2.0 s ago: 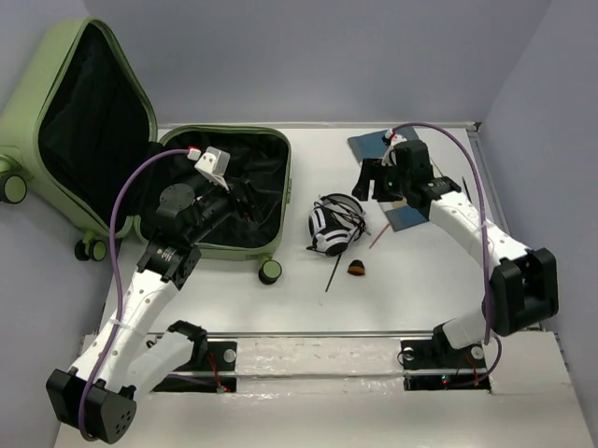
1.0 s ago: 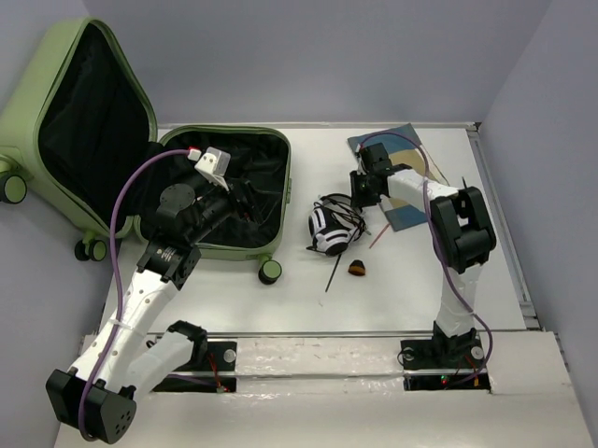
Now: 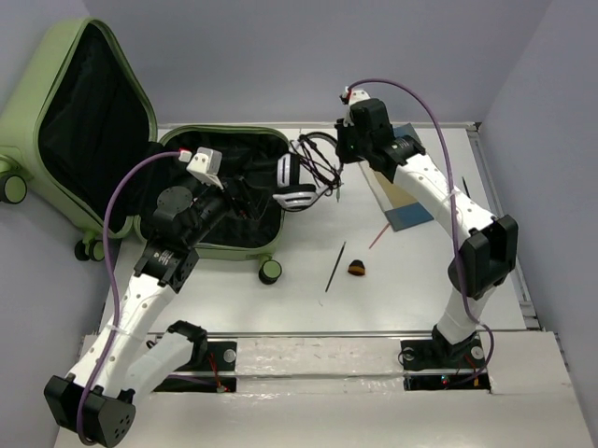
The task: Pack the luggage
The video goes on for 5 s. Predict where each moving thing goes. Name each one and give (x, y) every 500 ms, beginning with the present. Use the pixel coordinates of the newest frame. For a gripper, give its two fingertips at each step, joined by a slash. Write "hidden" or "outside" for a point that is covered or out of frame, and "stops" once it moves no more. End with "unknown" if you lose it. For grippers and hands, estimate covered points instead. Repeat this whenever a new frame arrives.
black and white headphones: (306, 172) (264, 157) (237, 193) (233, 207) stops
robot's right gripper: (336, 150)/(337, 150) (291, 140)/(293, 139) (256, 167)/(274, 164) (338, 237)/(354, 235) (346, 257)/(366, 255) (348, 263)/(367, 262) (349, 241)/(353, 241) (341, 252)/(367, 248) (341, 271)/(366, 267) (345, 274)/(364, 272) (350, 274)/(361, 272)

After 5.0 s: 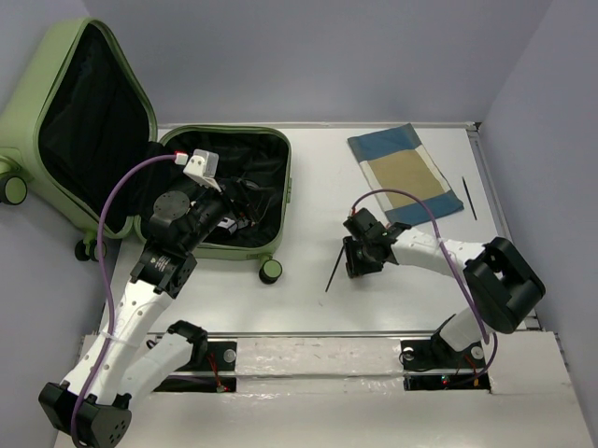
small brown and black brush: hidden (306, 192) (267, 195) (254, 196) stops
thin black pencil: (335, 267) (335, 267) (335, 267) (335, 267) (335, 267) (340, 266) (291, 191) (207, 172) stops
thin pink stick: hidden (379, 235) (379, 235) (379, 235) hidden hidden (379, 235) (379, 235) (379, 235) (381, 235) (330, 190)
robot's left gripper: (246, 181)/(273, 188) (246, 181)/(273, 188) (234, 181)/(263, 185) stops
robot's right gripper: (350, 274)/(361, 272) (342, 247)/(353, 245) (259, 171)/(284, 165) (326, 244)/(340, 241) (336, 255)/(343, 254) (338, 253)/(338, 253) (285, 170)/(285, 170) (315, 198)/(326, 198) (377, 229)/(387, 230) (381, 234)/(381, 234) (352, 199)/(352, 199)

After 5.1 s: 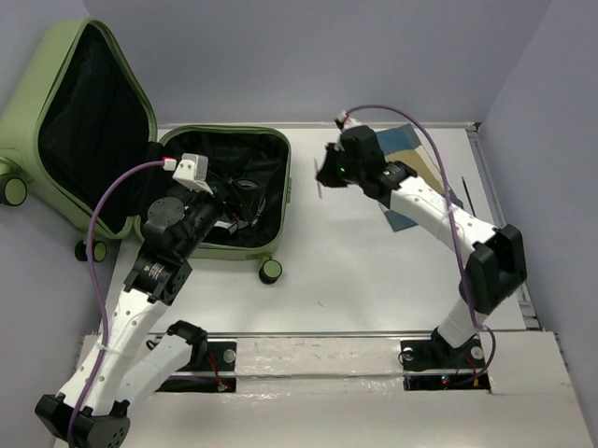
thin pink stick: (318, 178) hidden (194, 160) (189, 159) stops
blue and tan cloth: (406, 177) (406, 177) (406, 177) (400, 181) (372, 203) (372, 203) (372, 203) (375, 202) (383, 217) stops
robot's left gripper: (234, 182)/(263, 187) (234, 182)/(263, 187) (235, 182)/(264, 187) (237, 183)/(266, 188) (245, 184)/(272, 189) (263, 190)/(287, 195) (291, 195)/(314, 200) (305, 189)/(333, 193) (328, 173)/(358, 177) (329, 197)/(355, 204) (338, 199)/(356, 204)
robot's right gripper: (316, 175)/(316, 175) (283, 184)/(299, 183) (376, 192)/(393, 193) (369, 167)/(371, 167) (353, 227)/(364, 224) (409, 197)/(435, 207) (409, 219)/(431, 228) (422, 224)/(422, 224) (427, 231)/(427, 231) (419, 231)/(419, 231) (417, 228)/(417, 228)

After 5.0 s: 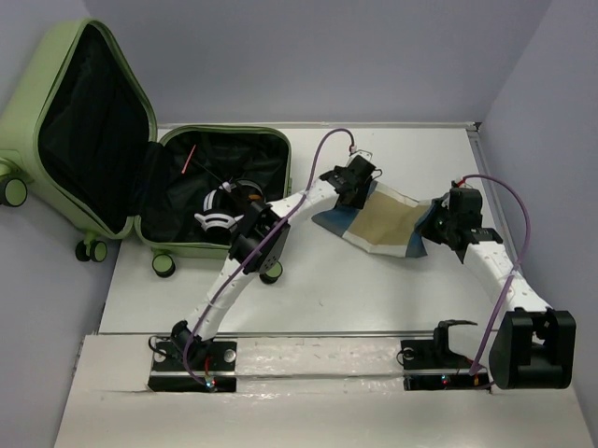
blue and tan cloth: (381, 217) (379, 213) (329, 191) (230, 154) (211, 192) stops
robot's left gripper: (338, 199)/(356, 204) (351, 204)/(351, 204) (336, 142)/(336, 142) (189, 127)/(200, 123) (124, 153)/(159, 133) (76, 222)/(106, 193) (57, 207)/(79, 185) (91, 201)/(122, 174) (166, 211)/(197, 197) (249, 230)/(274, 243) (257, 235)/(281, 251)
robot's right gripper: (417, 228)/(417, 228) (416, 225)/(416, 225) (390, 193)/(390, 193) (268, 160)/(270, 160) (237, 190)/(257, 184) (251, 182)/(270, 171) (272, 211)/(293, 200) (348, 163)/(371, 164) (442, 178)/(455, 189) (467, 184)/(484, 192) (466, 194)/(475, 198)

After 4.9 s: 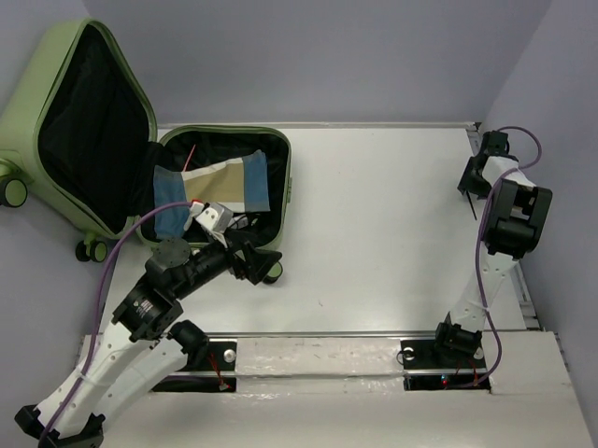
green suitcase: (145, 152) (145, 152) (145, 152) (145, 152) (145, 152) (145, 152) (146, 151) (196, 158) (243, 187) (272, 213) (270, 212)
thin black pencil: (469, 198) (462, 195) (407, 188) (292, 186) (250, 184) (253, 183) (253, 183) (258, 178) hidden hidden hidden
robot's left gripper: (258, 235)/(282, 252) (254, 233)/(279, 248) (249, 230)/(276, 243) (216, 216)/(249, 215) (117, 212)/(151, 189) (73, 229)/(99, 203) (77, 204)/(80, 201) (158, 211)/(162, 209) (310, 210)/(351, 227) (239, 93)/(279, 87) (188, 101)/(214, 90)
robot's right gripper: (467, 194)/(480, 198) (462, 195)/(462, 195) (408, 185)/(408, 185) (261, 162)/(277, 163) (279, 188)/(297, 188) (291, 191)/(309, 189) (276, 195)/(293, 193) (294, 184)/(298, 184) (330, 191)/(333, 191) (368, 150)/(374, 150) (323, 284)/(323, 284)

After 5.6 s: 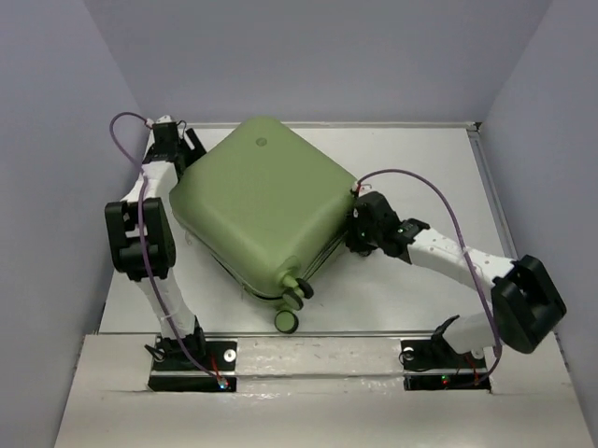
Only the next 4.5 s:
green suitcase: (267, 212) (299, 193) (311, 187) (310, 187) (309, 186) (308, 185) (308, 185) (312, 184) stops
robot's left gripper: (188, 173)/(210, 161) (206, 239)/(232, 230) (226, 214)/(238, 211) (268, 263)/(275, 262) (284, 264)/(295, 263) (278, 262)/(295, 260) (295, 260)/(312, 260) (309, 257)/(326, 258) (289, 246)/(312, 246) (208, 130)/(233, 118)
robot's right gripper: (343, 242)/(343, 242) (338, 130)/(363, 134) (357, 197)/(357, 197) (370, 246)/(374, 245) (355, 247)/(364, 243) (350, 246)/(350, 246) (349, 255)/(349, 255) (326, 278)/(326, 278) (295, 276)/(303, 272) (360, 247)/(360, 247)

